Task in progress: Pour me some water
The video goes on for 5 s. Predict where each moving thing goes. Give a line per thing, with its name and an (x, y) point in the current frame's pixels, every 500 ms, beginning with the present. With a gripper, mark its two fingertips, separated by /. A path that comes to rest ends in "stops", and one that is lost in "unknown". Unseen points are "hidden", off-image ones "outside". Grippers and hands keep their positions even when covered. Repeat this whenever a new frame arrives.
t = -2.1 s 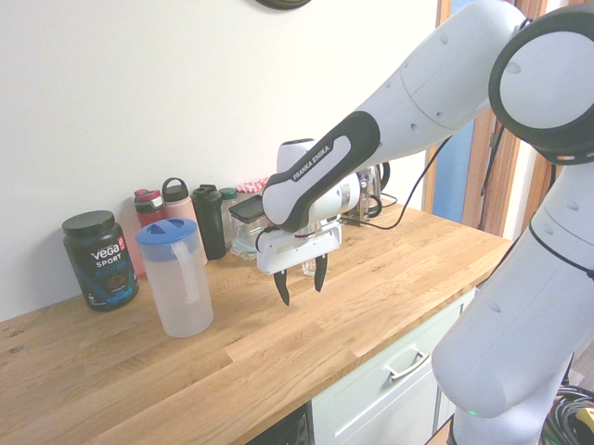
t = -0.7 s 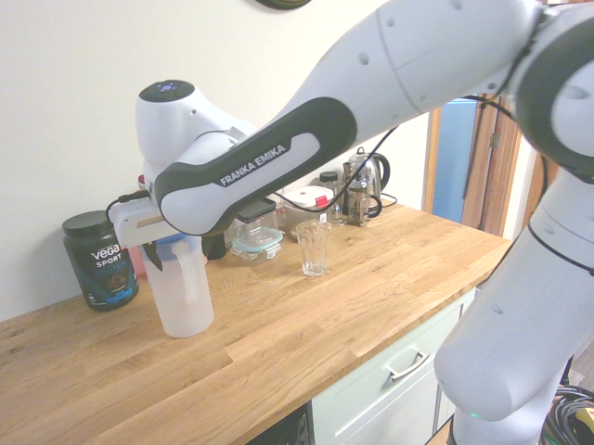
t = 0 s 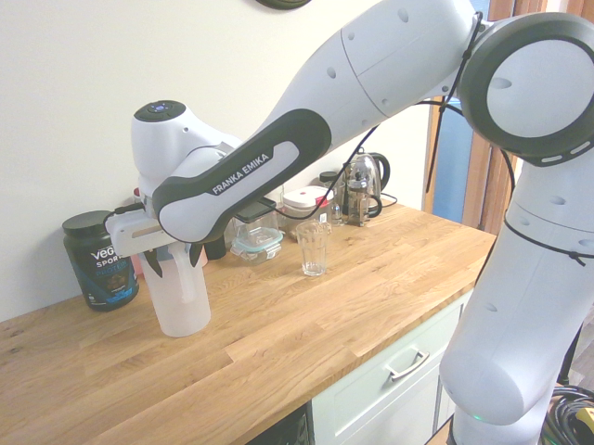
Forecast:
translucent pitcher with blue lid: (173, 277) (173, 277) (177, 277) (187, 276) (266, 265) (346, 254) (380, 240) (392, 220) (383, 215) (375, 211) (367, 209)
robot gripper: (162, 277)/(194, 267) (172, 278)/(193, 269) (182, 276)/(198, 266) (196, 271)/(211, 260) (283, 255)/(293, 245) (370, 238)/(375, 230) (406, 222)/(408, 215) (418, 203)/(415, 197) (403, 197)/(403, 192) (388, 192)/(391, 187) (375, 190)/(380, 185)

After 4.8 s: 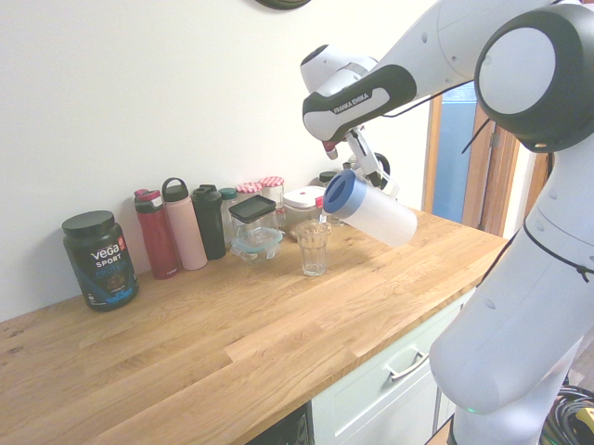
translucent pitcher with blue lid: (369, 208) (365, 212) (361, 213) (364, 208) (369, 197) (359, 206) (360, 211) (323, 221) (249, 231) (206, 246) (189, 264)
robot gripper: (379, 189)/(384, 184) (369, 190)/(375, 186) (366, 191)/(372, 188) (371, 187)/(376, 183) (385, 179)/(388, 174) (380, 192)/(386, 187) (380, 199)/(391, 193) (343, 210)/(360, 203) (261, 224)/(279, 215) (212, 242)/(228, 233) (192, 262)/(206, 254)

